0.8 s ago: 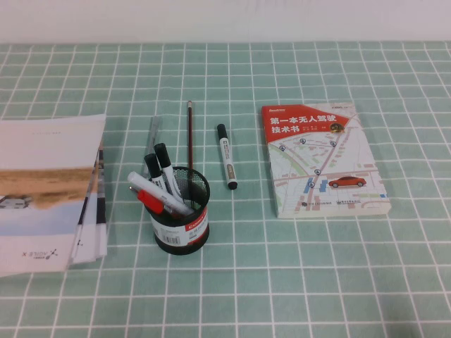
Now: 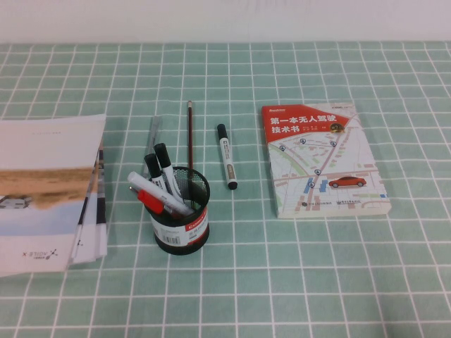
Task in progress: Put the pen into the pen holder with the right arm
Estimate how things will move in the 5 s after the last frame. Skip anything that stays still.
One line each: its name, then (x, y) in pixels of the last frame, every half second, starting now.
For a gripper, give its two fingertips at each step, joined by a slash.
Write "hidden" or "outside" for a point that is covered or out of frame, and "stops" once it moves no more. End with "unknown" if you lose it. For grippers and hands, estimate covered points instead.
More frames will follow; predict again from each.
white marker pen with black cap: (227, 156) (227, 156) (227, 156) (227, 156) (227, 156) (227, 156) (227, 156) (226, 157) (237, 158) (213, 133) (181, 118)
robot's right gripper: outside outside outside (376, 185)/(376, 185) (246, 167)/(246, 167) (220, 148)/(235, 145) (216, 161)/(232, 157) (224, 164)/(233, 161) (237, 164)/(245, 161) (237, 123)/(246, 119) (185, 139)/(194, 133)

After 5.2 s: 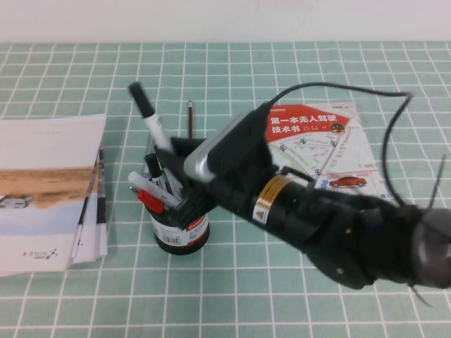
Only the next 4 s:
white marker pen with black cap: (156, 130) (153, 160) (178, 185) stops
robot's right gripper: (163, 153)/(172, 146) (156, 180)/(167, 169) (182, 172)/(199, 159) (296, 199)/(297, 199) (344, 243)/(344, 243) outside outside outside outside

